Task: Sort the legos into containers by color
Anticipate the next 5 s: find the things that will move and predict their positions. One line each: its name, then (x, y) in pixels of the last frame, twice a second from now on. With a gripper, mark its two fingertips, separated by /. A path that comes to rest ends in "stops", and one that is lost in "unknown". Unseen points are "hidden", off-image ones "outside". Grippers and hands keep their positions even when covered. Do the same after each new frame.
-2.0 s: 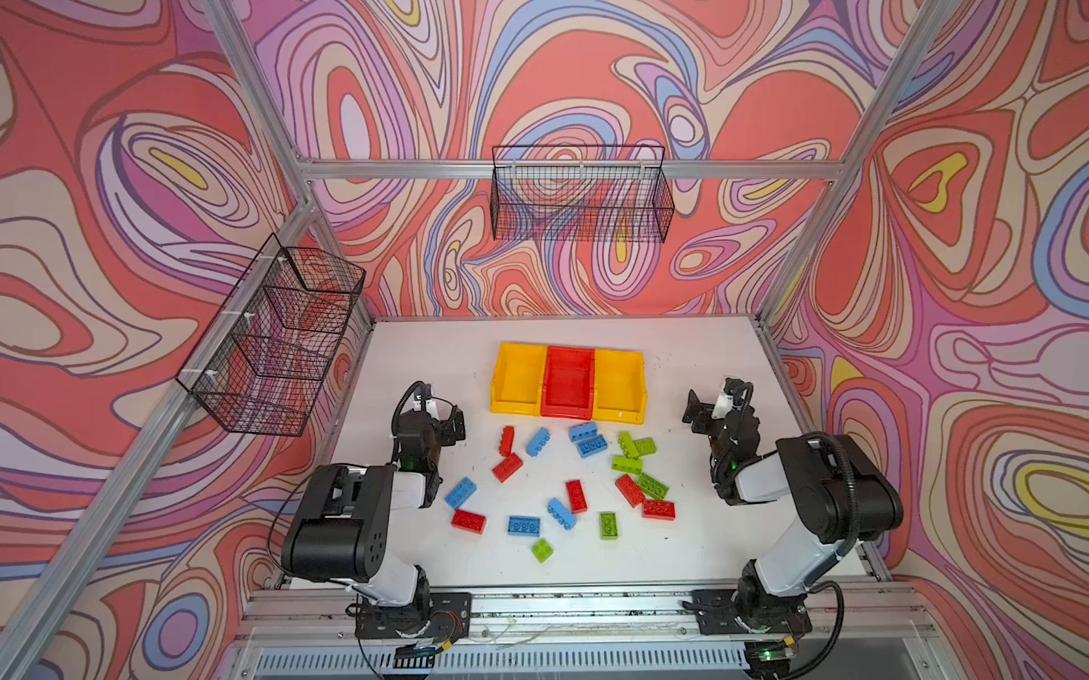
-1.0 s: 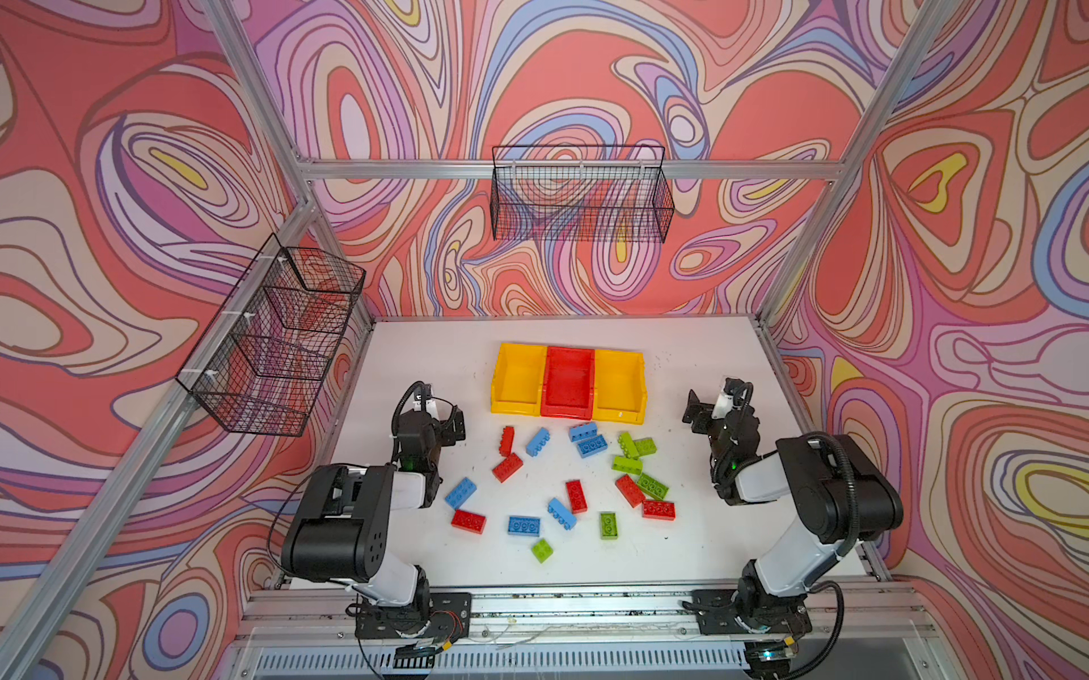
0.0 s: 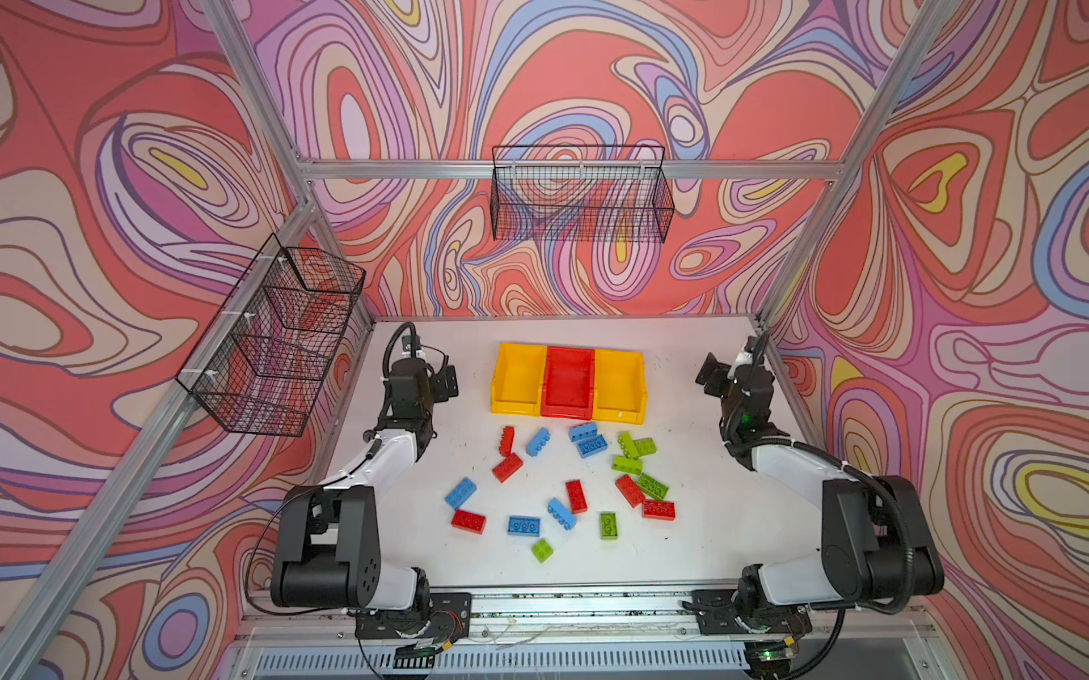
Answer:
long green lego brick: (628, 445) (628, 445) (628, 445) (628, 445) hidden hidden hidden (560, 391) stops
robot's left gripper: (405, 372)/(448, 367) (463, 363)/(506, 366) (476, 393)/(521, 397) (475, 412)/(519, 415) (478, 417)/(522, 420) (484, 410)/(528, 414) (489, 396)/(532, 402) (488, 395)/(532, 403) (494, 392)/(538, 400) (564, 421)/(605, 439) (562, 420)/(607, 435)
robot's right gripper: (708, 356)/(748, 367) (671, 375)/(705, 379) (620, 422)/(642, 420) (617, 437)/(633, 435) (614, 447)/(626, 445) (615, 442)/(621, 441) (590, 383)/(596, 382) (562, 375)/(573, 374) (579, 381)/(602, 378) (623, 435)/(661, 429) (631, 438)/(664, 434)

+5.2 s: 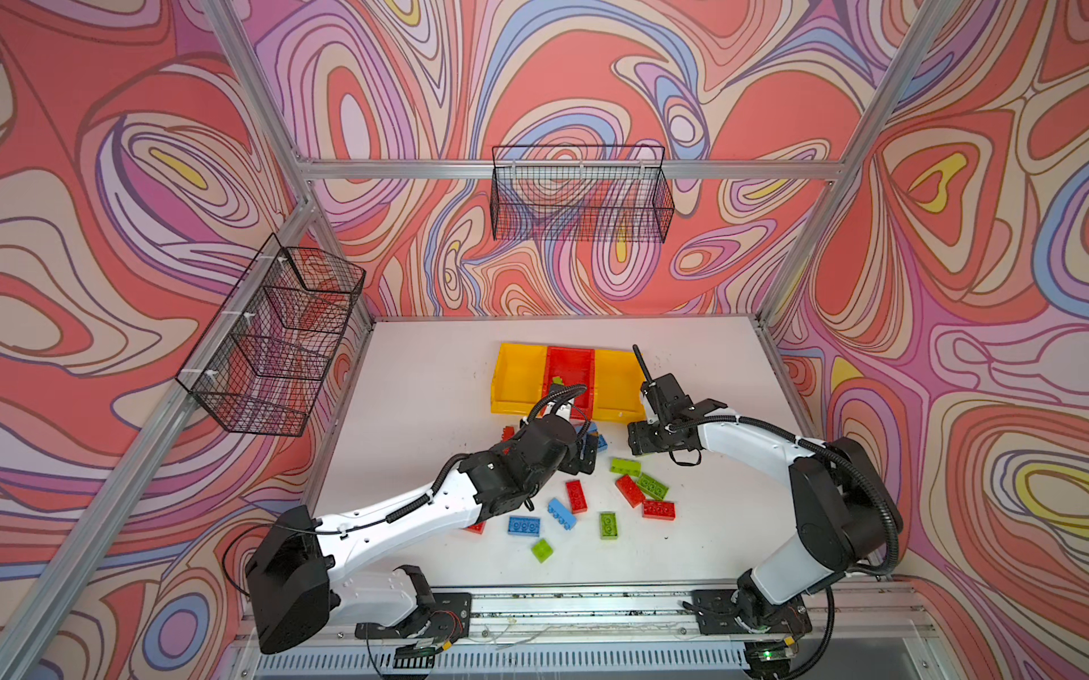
long green lego brick: (626, 464) (626, 464) (626, 464) (626, 464) (626, 464) (626, 464) (626, 464) (626, 465) (625, 467) (620, 459) (601, 430)
robot's left gripper: (552, 423)/(597, 435) (548, 424)/(593, 437) (545, 423)/(590, 438) (521, 417)/(565, 426) (491, 408)/(537, 413) (491, 412)/(535, 417) (519, 432)/(563, 442) (517, 429)/(561, 437) (515, 428)/(559, 437) (516, 429)/(559, 440) (499, 422)/(543, 428)
robot's right gripper: (630, 443)/(659, 440) (633, 452)/(654, 450) (636, 452)/(653, 451) (595, 387)/(612, 386) (557, 373)/(576, 372) (567, 382)/(593, 380) (612, 437)/(648, 440) (611, 448)/(646, 455) (607, 456)/(642, 465) (608, 463)/(633, 469) (584, 407)/(609, 412)

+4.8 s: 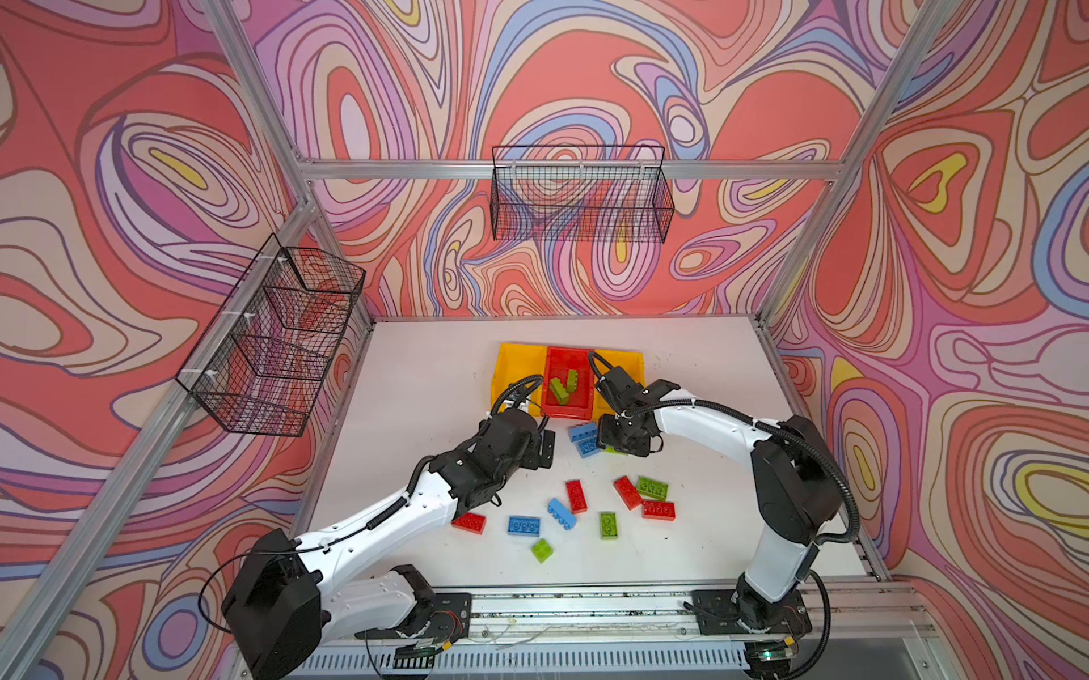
long green lego brick: (614, 447) (580, 405) hidden (565, 376) stops
robot's left gripper: (507, 425)/(551, 433) (490, 416)/(534, 420) (473, 410)/(518, 412) (475, 411)/(520, 412) (486, 418)/(529, 419) (532, 444)/(576, 453) (536, 439)/(579, 449) (535, 437)/(579, 450) (526, 431)/(570, 441) (496, 429)/(541, 432) (473, 423)/(518, 421)
robot's right gripper: (600, 445)/(625, 450) (559, 372)/(583, 374) (545, 363)/(568, 362) (546, 363)/(575, 360) (583, 379)/(615, 376) (637, 459)/(674, 463) (638, 477)/(673, 487) (636, 481)/(669, 491) (631, 463)/(657, 469) (582, 380)/(607, 383) (555, 365)/(582, 364)

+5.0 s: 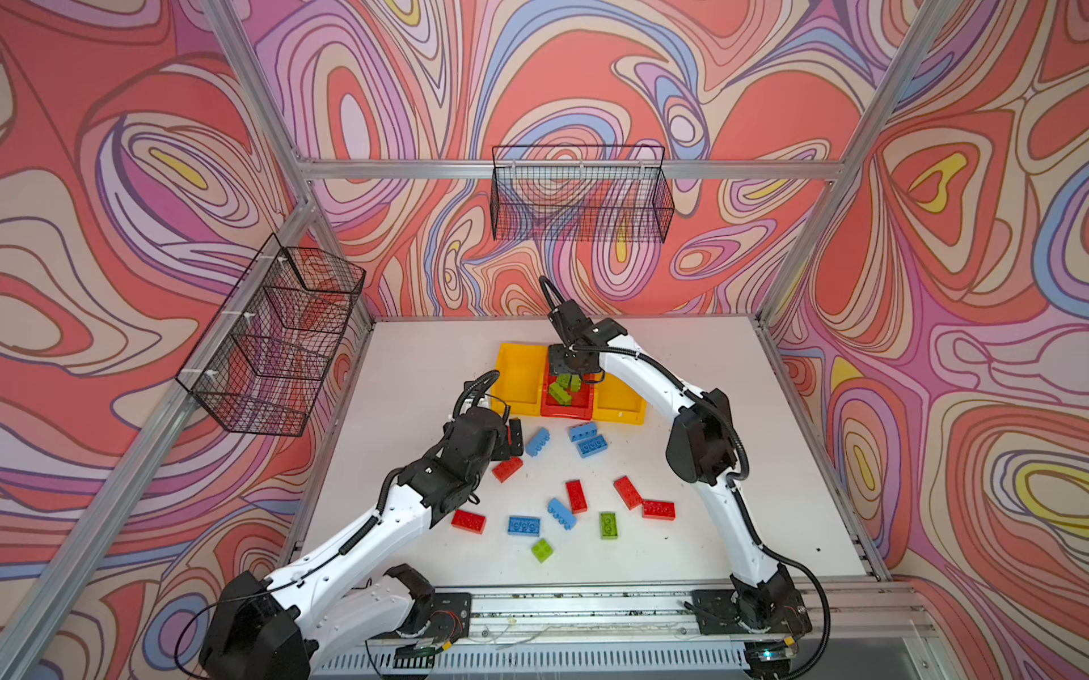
medium green lego brick: (607, 525) (607, 525) (607, 525) (607, 525) (607, 525) (607, 525) hidden hidden hidden (575, 398) (575, 398)
robot's left gripper: (473, 423)/(518, 421) (476, 423)/(520, 420) (508, 456)/(556, 460) (522, 470)/(572, 478) (485, 480)/(534, 486) (483, 495)/(530, 503) (473, 497)/(521, 503) (459, 488)/(508, 490) (450, 477)/(500, 476) (473, 458)/(519, 456) (503, 470)/(548, 469)
robot's right gripper: (555, 365)/(582, 364) (565, 372)/(596, 369) (591, 402)/(621, 398) (612, 436)/(641, 432) (631, 489)/(659, 491) (601, 527)/(629, 528) (597, 527)/(612, 527) (579, 463)/(591, 462) (576, 387)/(586, 387) (561, 377)/(590, 373) (591, 382)/(631, 376)

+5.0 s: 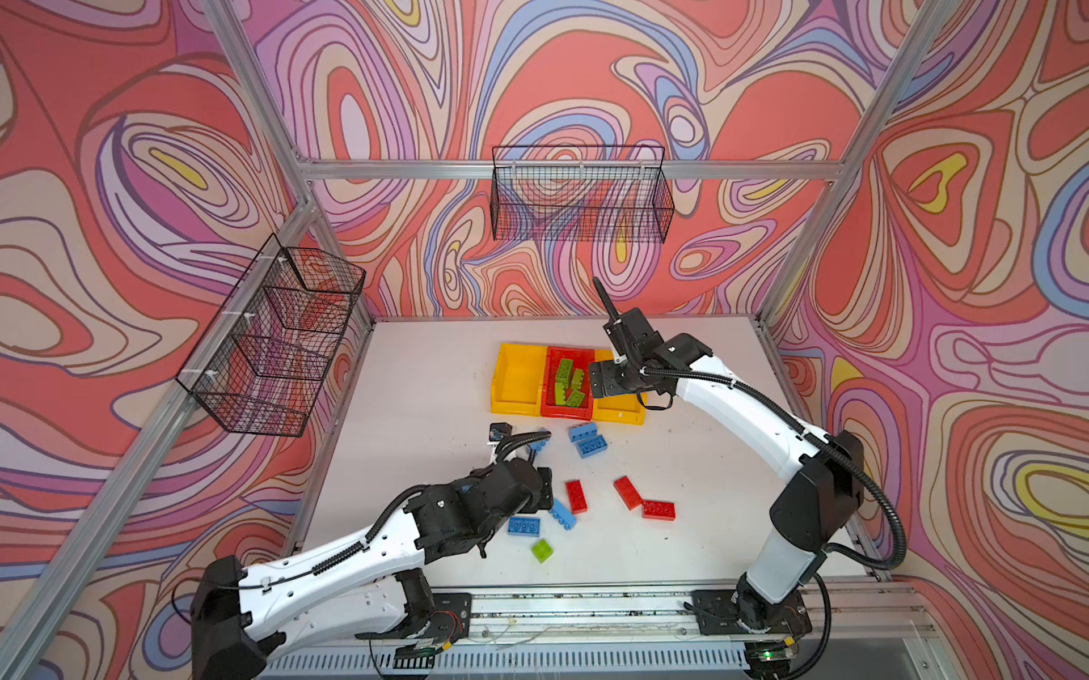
robot's left gripper: (505, 473)/(550, 472) (528, 509)/(577, 514) (531, 533)/(579, 540) (524, 548)/(572, 556) (522, 562)/(568, 564) (526, 563)/(559, 553) (529, 564)/(552, 552) (530, 559)/(545, 550) (533, 553)/(548, 549) (551, 498)/(566, 497) (556, 411)/(570, 410)
robot's right gripper: (593, 383)/(633, 378) (619, 409)/(660, 404) (646, 423)/(689, 423) (663, 434)/(708, 440) (661, 434)/(706, 440) (662, 442)/(707, 445) (659, 444)/(703, 445) (652, 444)/(695, 444) (642, 424)/(685, 423) (645, 409)/(688, 409) (650, 405)/(694, 408)

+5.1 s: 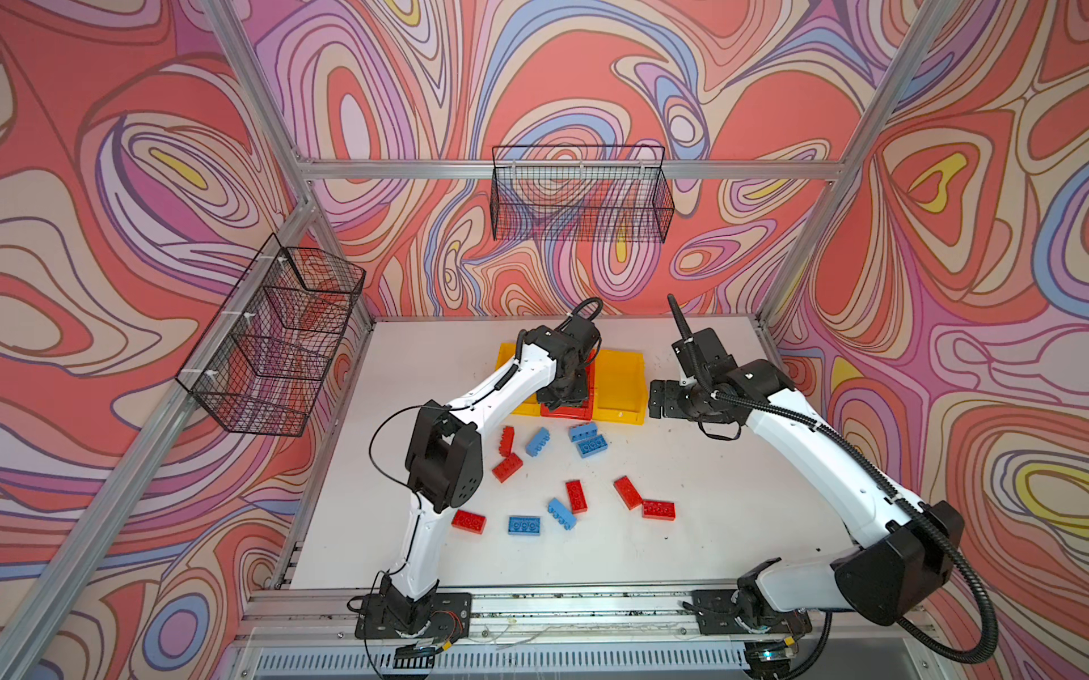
red lego brick: (628, 493) (628, 493) (628, 493) (628, 493) (626, 493) (619, 483) (609, 445) (608, 384) stops
robot's left gripper: (560, 403)/(573, 402) (555, 384)/(583, 379) (536, 385)/(576, 376) (464, 446)/(510, 438) (440, 480)/(486, 464) (450, 475)/(494, 458) (471, 449)/(515, 434) (494, 400)/(536, 393) (501, 400)/(542, 396) (523, 404)/(560, 401) (536, 417)/(574, 418)
robot's right gripper: (651, 404)/(694, 408) (654, 399)/(698, 406) (644, 436)/(680, 441) (615, 480)/(642, 478) (611, 497)/(636, 494) (612, 492)/(623, 491) (601, 432)/(612, 431) (599, 378)/(610, 378) (609, 388)/(642, 390) (638, 486)/(678, 491) (634, 498)/(672, 505)

